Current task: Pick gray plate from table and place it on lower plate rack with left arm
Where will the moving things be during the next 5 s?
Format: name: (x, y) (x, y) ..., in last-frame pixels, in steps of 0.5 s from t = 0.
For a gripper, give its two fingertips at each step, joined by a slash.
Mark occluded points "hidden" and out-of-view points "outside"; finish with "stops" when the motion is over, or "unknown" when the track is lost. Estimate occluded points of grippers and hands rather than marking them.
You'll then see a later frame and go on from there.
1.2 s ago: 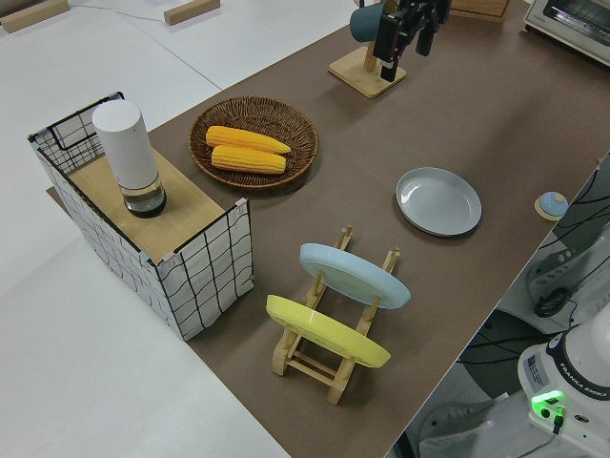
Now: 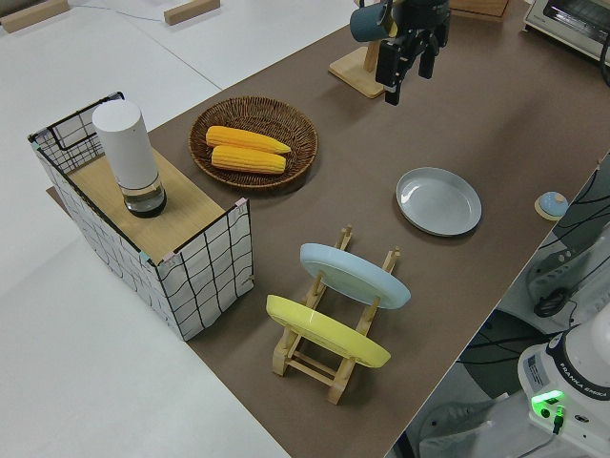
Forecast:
gray plate: (438, 201) (438, 201) (438, 201) (438, 201) (438, 201) (438, 201) (438, 201) (435, 196) (432, 175) (430, 156) (425, 159)
black robot gripper: (392, 103)/(425, 76) (389, 134)/(421, 108) (387, 166)/(416, 140) (391, 193)/(418, 168) (398, 217)/(425, 192) (404, 225)/(424, 207) (409, 222)/(418, 214) (409, 215)/(414, 211) (407, 192)/(412, 187) (406, 167)/(410, 162) (402, 163)/(407, 160)

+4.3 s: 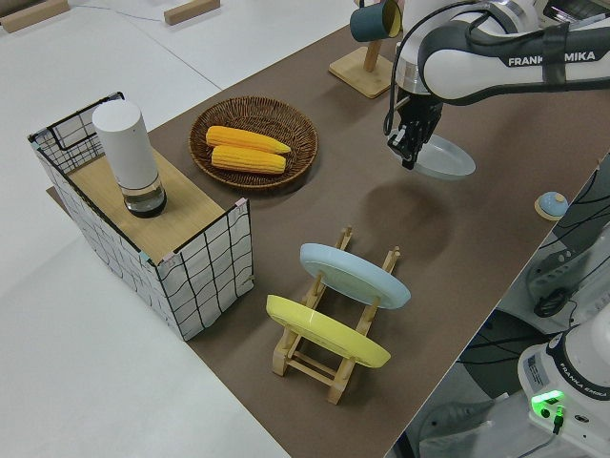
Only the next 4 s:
gray plate: (432, 155) (427, 158) (421, 162) (416, 167) (402, 190) (388, 214) (378, 231) stops
black robot gripper: (407, 168)/(411, 163) (403, 164)/(408, 161) (400, 161)/(405, 158) (396, 159)/(401, 157) (384, 177)/(390, 175) (373, 196)/(379, 193) (364, 207)/(373, 205) (365, 196)/(383, 200) (366, 189)/(389, 197)

